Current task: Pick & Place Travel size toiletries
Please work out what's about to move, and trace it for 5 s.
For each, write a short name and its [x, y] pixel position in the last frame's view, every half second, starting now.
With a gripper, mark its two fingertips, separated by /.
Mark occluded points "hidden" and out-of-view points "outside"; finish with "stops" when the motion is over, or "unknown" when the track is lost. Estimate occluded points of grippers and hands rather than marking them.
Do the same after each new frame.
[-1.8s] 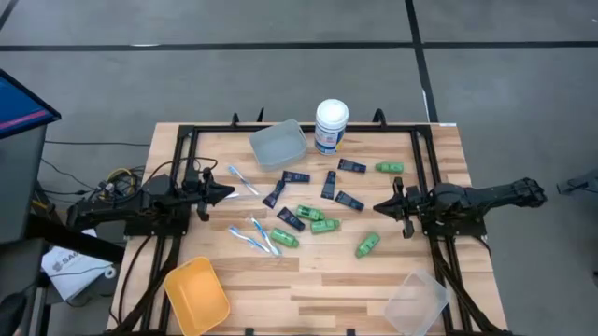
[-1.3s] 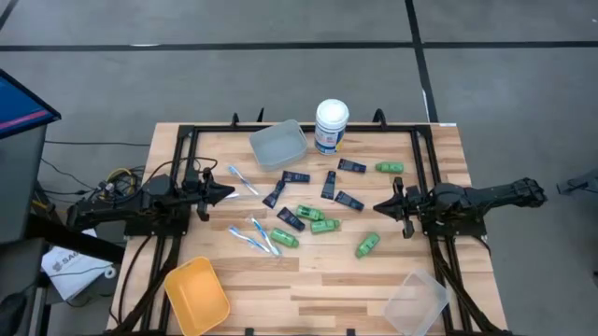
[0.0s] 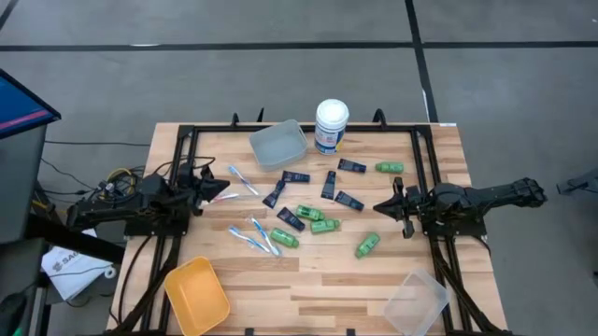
red wrapped toothbrush: [216, 200] [216, 200] [216, 200] [216, 200] [216, 200] [216, 200] [216, 200] [216, 200] [222, 205] [231, 223] [213, 261]
robot's left gripper: [229, 182]/[229, 182] [209, 163]/[209, 163] [206, 144]/[205, 145] [276, 180]/[278, 189] [243, 188]/[250, 198] [228, 189]/[239, 200] [229, 191]/[238, 202] [230, 192]/[234, 197] [237, 194]/[238, 195] [250, 219]/[250, 219] [217, 287]/[216, 288]

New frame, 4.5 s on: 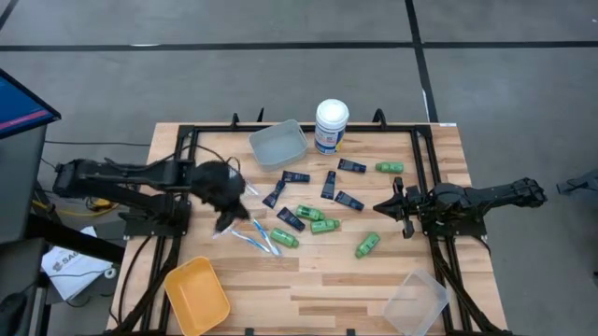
red wrapped toothbrush: [231, 223] [213, 261] [198, 291] [208, 292] [214, 293] stops
robot's left gripper: [250, 219]/[250, 219] [217, 287]/[216, 288] [215, 298]/[214, 299] [214, 298]/[210, 304] [233, 286]/[226, 299] [241, 278]/[233, 291] [243, 286]/[236, 297] [242, 290]/[236, 298] [235, 295]/[232, 300] [242, 288]/[235, 296] [241, 295]/[229, 307]

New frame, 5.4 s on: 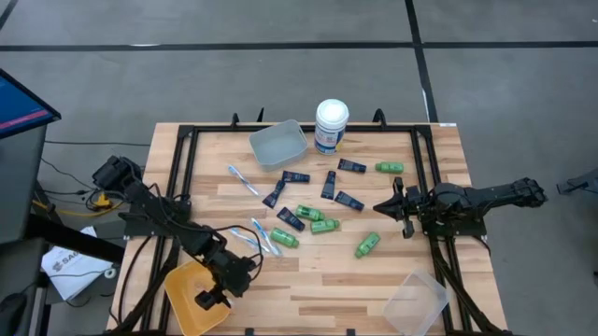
red wrapped toothbrush: [213, 295] [213, 295] [210, 292] [201, 289] [198, 295] stops
robot's left gripper: [240, 298]/[230, 308] [236, 302]/[234, 304] [234, 303]/[234, 303] [211, 308]/[211, 308] [202, 314]/[202, 314] [209, 306]/[201, 315] [263, 228]/[262, 242] [262, 241]/[258, 255] [260, 246]/[255, 258] [259, 249]/[257, 254] [261, 247]/[260, 248]

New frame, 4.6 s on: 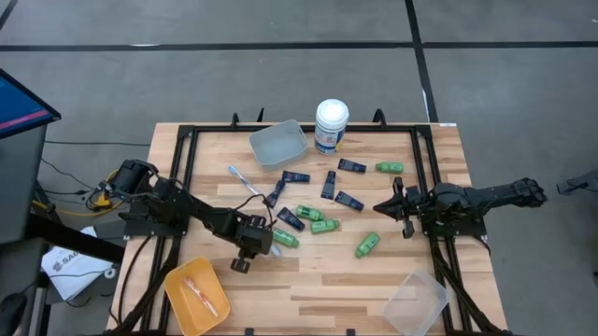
light blue wrapped toothbrush: hidden [249, 239] [210, 278] [196, 290] [191, 296] [194, 301] stops
blue wrapped toothbrush: [266, 237] [266, 237] [266, 237] [266, 237] [266, 237] [266, 237] [266, 237] [266, 237] [264, 235] [265, 233] [244, 251]
robot's left gripper: [259, 250]/[258, 253] [260, 248]/[260, 248] [220, 279]/[220, 279] [200, 302]/[200, 303] [202, 302]/[199, 305] [238, 270]/[226, 285] [271, 231]/[262, 244] [272, 234]/[263, 244] [270, 236]/[264, 243] [271, 238]/[269, 239] [255, 249]/[253, 251]

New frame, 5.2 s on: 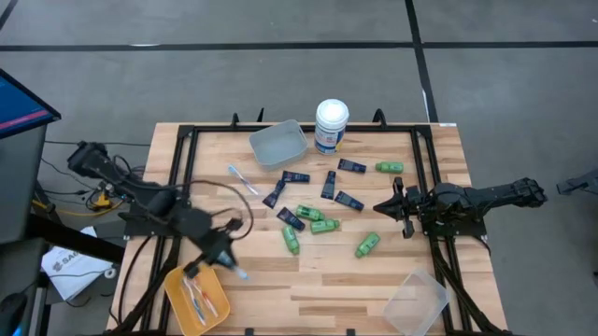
blue wrapped toothbrush: [230, 263] [204, 295] [206, 294] [209, 294] stops
gray wrapped toothbrush: [244, 180] [244, 180] [244, 180] [244, 180] [244, 180] hidden hidden [244, 198] stops
robot's left gripper: [237, 267]/[234, 270] [208, 295]/[205, 297] [206, 293]/[203, 295] [212, 297]/[203, 304] [252, 245]/[245, 261] [260, 171]/[265, 183] [259, 182]/[263, 193] [250, 203]/[258, 212] [249, 211]/[258, 219] [235, 199]/[247, 203] [238, 205]/[249, 209]

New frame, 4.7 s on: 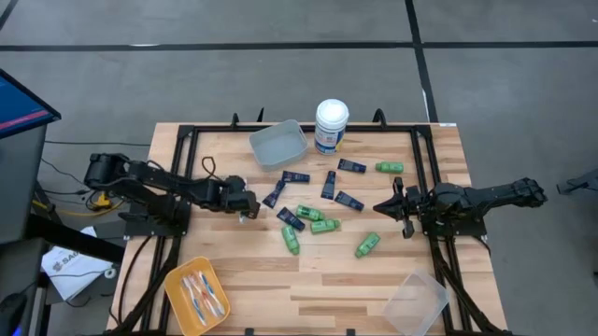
gray wrapped toothbrush: [244, 202] [245, 203] [243, 217] [235, 253] [206, 292] stops
robot's left gripper: [238, 200]/[249, 204] [239, 206]/[247, 209] [249, 207]/[250, 208] [227, 256]/[226, 259] [201, 286]/[199, 288] [201, 289]/[198, 291] [203, 287]/[196, 294] [218, 281]/[211, 290] [188, 201]/[187, 201] [192, 209]/[192, 209] [212, 232]/[212, 232]

